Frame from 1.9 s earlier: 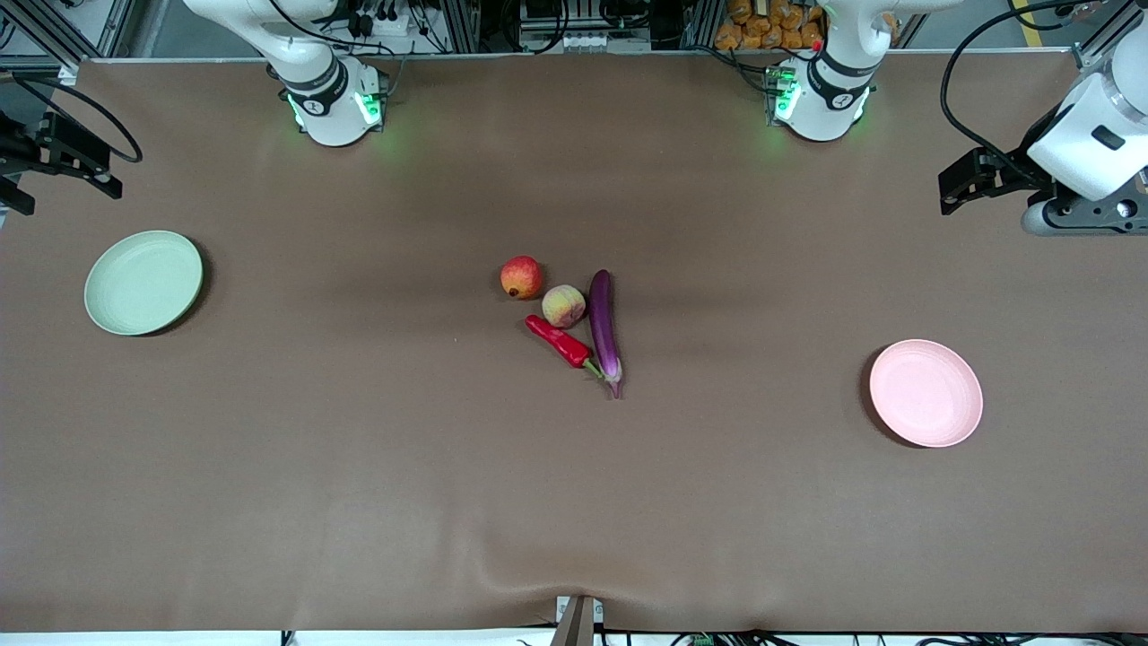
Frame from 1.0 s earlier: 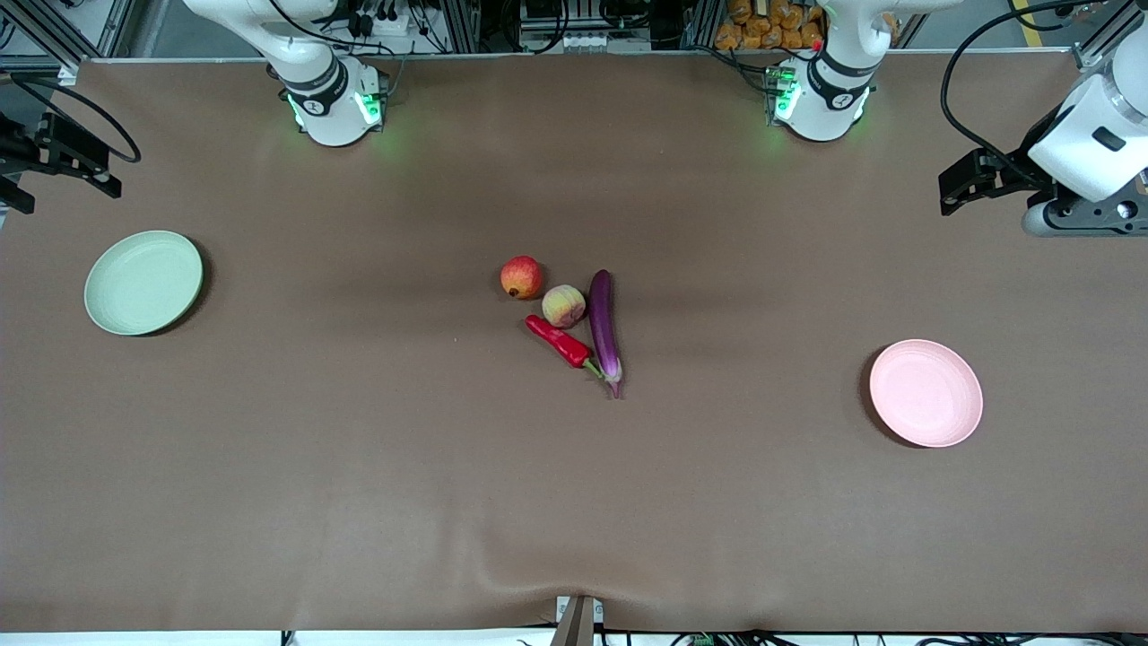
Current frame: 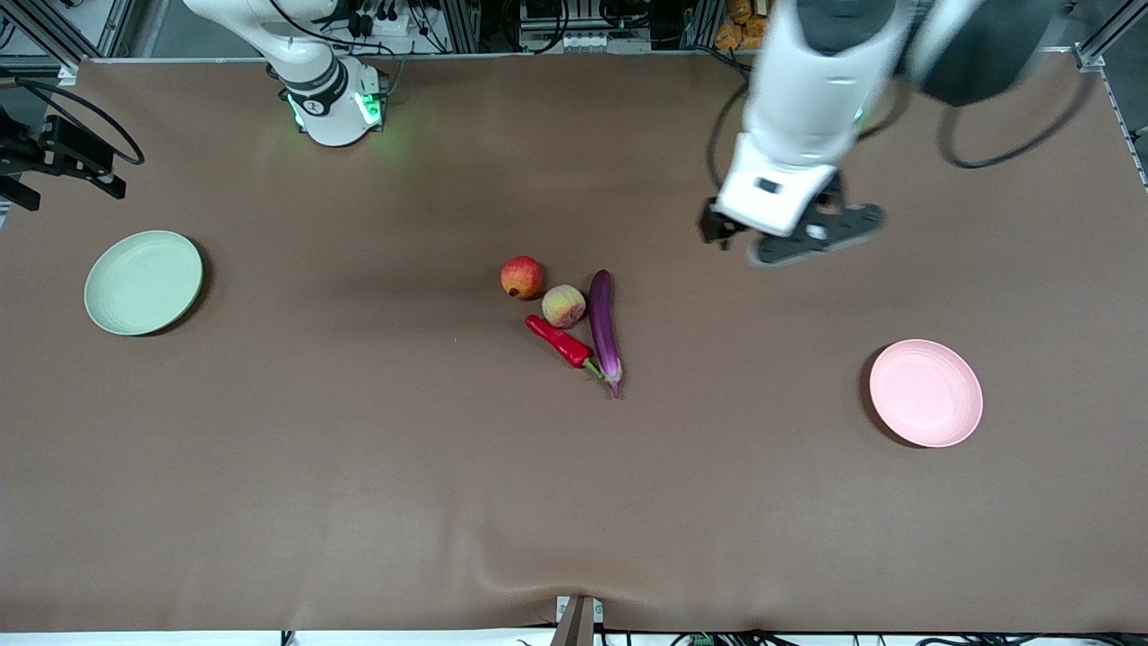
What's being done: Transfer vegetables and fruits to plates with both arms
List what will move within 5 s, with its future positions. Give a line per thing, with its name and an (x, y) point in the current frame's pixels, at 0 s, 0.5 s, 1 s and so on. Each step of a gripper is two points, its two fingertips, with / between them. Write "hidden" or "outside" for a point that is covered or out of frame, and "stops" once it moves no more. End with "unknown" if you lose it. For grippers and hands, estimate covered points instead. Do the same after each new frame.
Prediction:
robot's left gripper: (724, 244)/(792, 223) (646, 253)/(705, 228) (575, 288)/(626, 264) (581, 337)/(628, 312) (613, 356)/(657, 327) (578, 328)/(619, 298) (548, 368)/(583, 337) (560, 377)/(591, 345) (562, 374)/(592, 342) (567, 366)/(581, 351) (563, 379)/(577, 363)

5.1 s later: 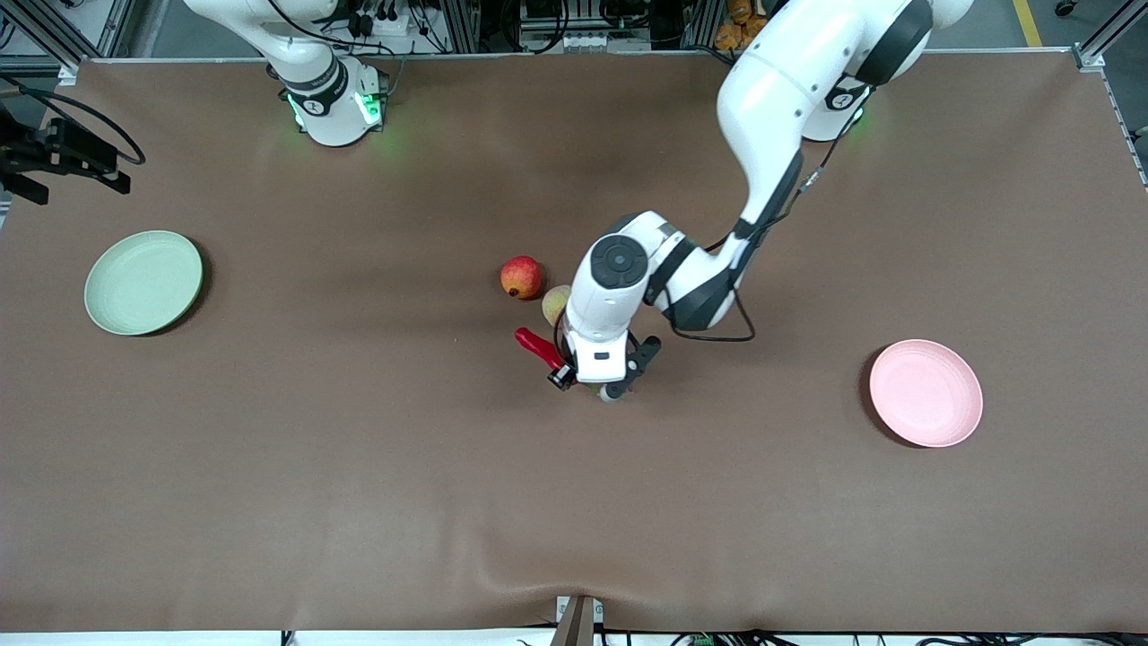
red chili pepper: (554, 357) (613, 384) (790, 405) (888, 398) (919, 360) (950, 360) (957, 385) (948, 395) stops
red pomegranate: (522, 276) (522, 276) (522, 276) (522, 276) (522, 276) (522, 276) (522, 277) (524, 278) (507, 278) (413, 270) (234, 268)
robot's left gripper: (564, 383)/(578, 368) (623, 419)/(633, 398) (859, 453)/(852, 423) (913, 441)/(921, 415) (929, 390)/(950, 373) (954, 381)/(980, 373) (960, 425)/(986, 421) (943, 433)/(996, 425) (968, 434)/(1029, 422) (908, 393)/(968, 381) (812, 377)/(864, 357)
robot's right gripper: (50, 197)/(126, 186) (53, 199)/(129, 189) (113, 250)/(178, 240) (220, 270)/(276, 266) (341, 271)/(396, 273) (462, 271)/(510, 274) (492, 277)/(537, 283) (496, 281)/(537, 287) (507, 279)/(539, 291) (401, 271)/(440, 284) (232, 275)/(272, 274)

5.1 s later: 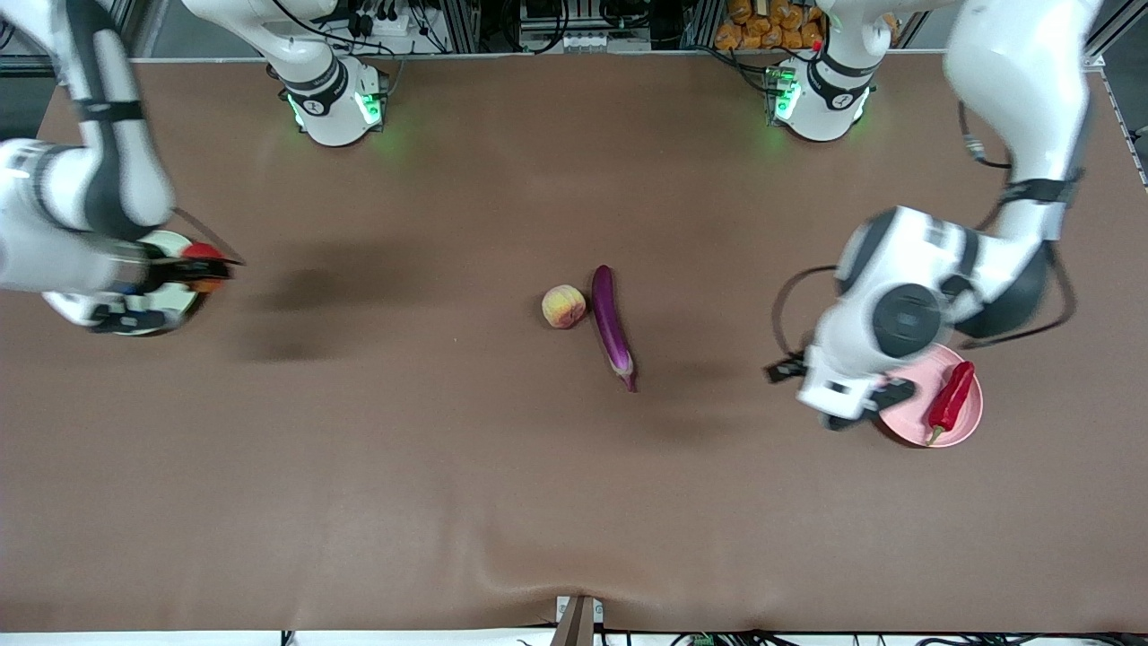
red pomegranate: (201, 267) (118, 266) (122, 284) (120, 285) (120, 285) (120, 285) hidden hidden hidden (120, 285) (120, 285)
purple eggplant: (612, 325) (612, 325) (612, 325) (612, 325) (615, 332) (619, 339) (671, 359) (767, 389) (869, 387) (920, 380) (917, 383)
robot's left gripper: (785, 372)/(837, 350) (664, 342)/(710, 314) (599, 339)/(640, 315) (595, 336)/(634, 312) (599, 340)/(634, 317) (614, 346)/(628, 337) (653, 378)/(656, 375) (766, 423)/(770, 418) (896, 428)/(901, 424) (930, 404)/(937, 403) (924, 401)/(932, 400)
robot's right gripper: (194, 277)/(233, 273) (96, 278)/(133, 266) (109, 297)/(141, 282) (98, 302)/(136, 280) (86, 295)/(118, 270) (124, 272)/(156, 256) (186, 262)/(223, 260) (279, 262)/(321, 274) (408, 276)/(449, 299) (484, 287)/(520, 316) (519, 298)/(553, 326)

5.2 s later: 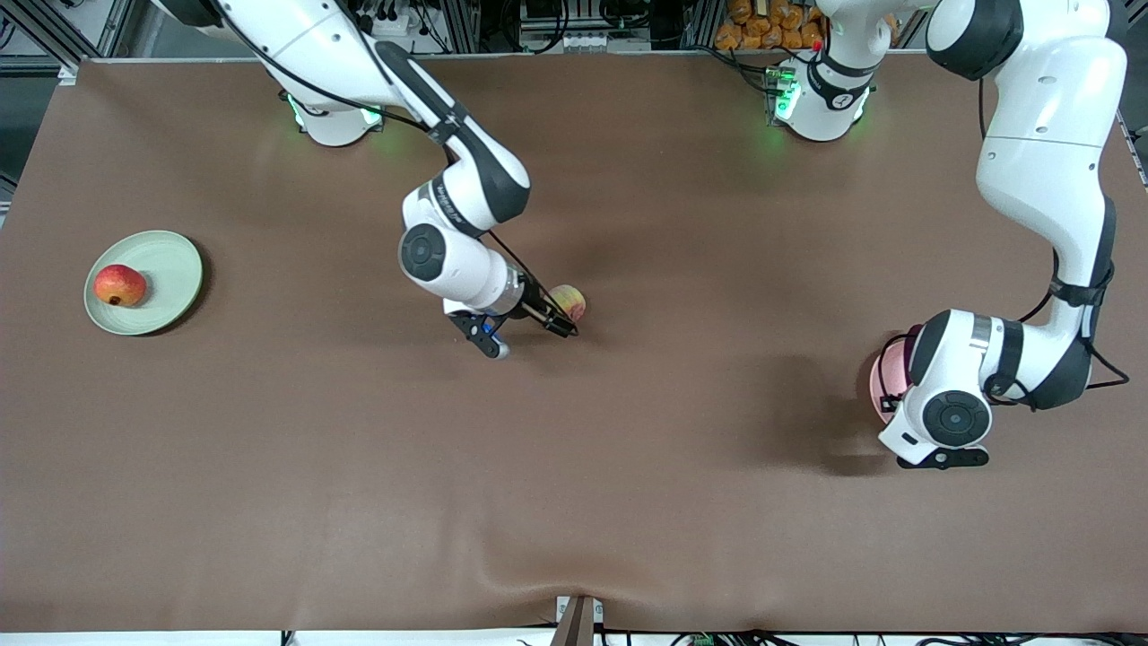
yellow-pink peach: (563, 307) (563, 307) (563, 307) (542, 304) (461, 292) (379, 280) (279, 278) (193, 279) (186, 281) (180, 283) (174, 285)
robot's left gripper: (913, 398)/(926, 397) (893, 399)/(941, 395) (892, 403)/(947, 399) (901, 410)/(958, 405) (893, 414)/(951, 406) (903, 415)/(963, 401) (924, 363)/(989, 347) (941, 291)/(1016, 286) (957, 219)/(1037, 222) (948, 194)/(1026, 203) (958, 203)/(1039, 210)
robot's right gripper: (536, 300)/(569, 327) (550, 289)/(574, 324) (551, 285)/(575, 320) (550, 295)/(570, 319) (476, 286)/(503, 308) (357, 273)/(393, 286) (247, 277)/(280, 280) (165, 282)/(195, 276) (153, 291)/(183, 284) (143, 291)/(185, 280) (140, 275)/(176, 262)

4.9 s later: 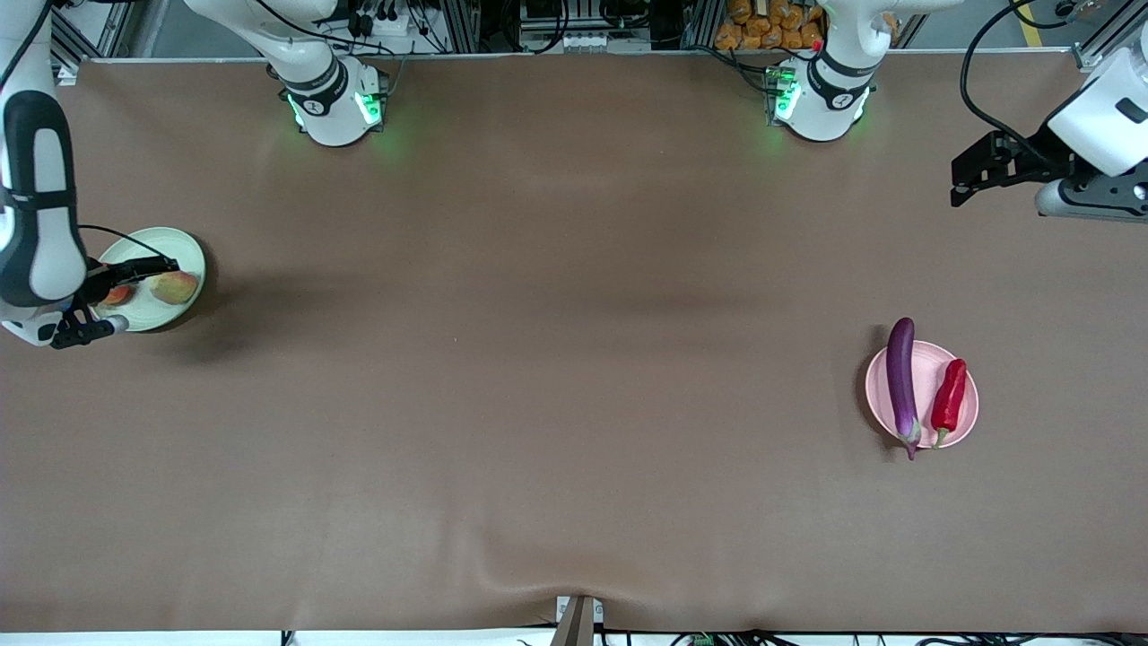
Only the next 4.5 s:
robot's left gripper: (955, 202)/(1035, 210) (983, 207)/(1063, 211) (960, 218)/(1035, 225) (972, 221)/(1050, 227) stops
robot's right gripper: (136, 276)/(174, 264) (179, 272)/(210, 261) (237, 270)/(277, 268) (214, 255)/(263, 254) (104, 195)/(172, 191) (40, 201)/(118, 195) (56, 195)/(133, 189) stops

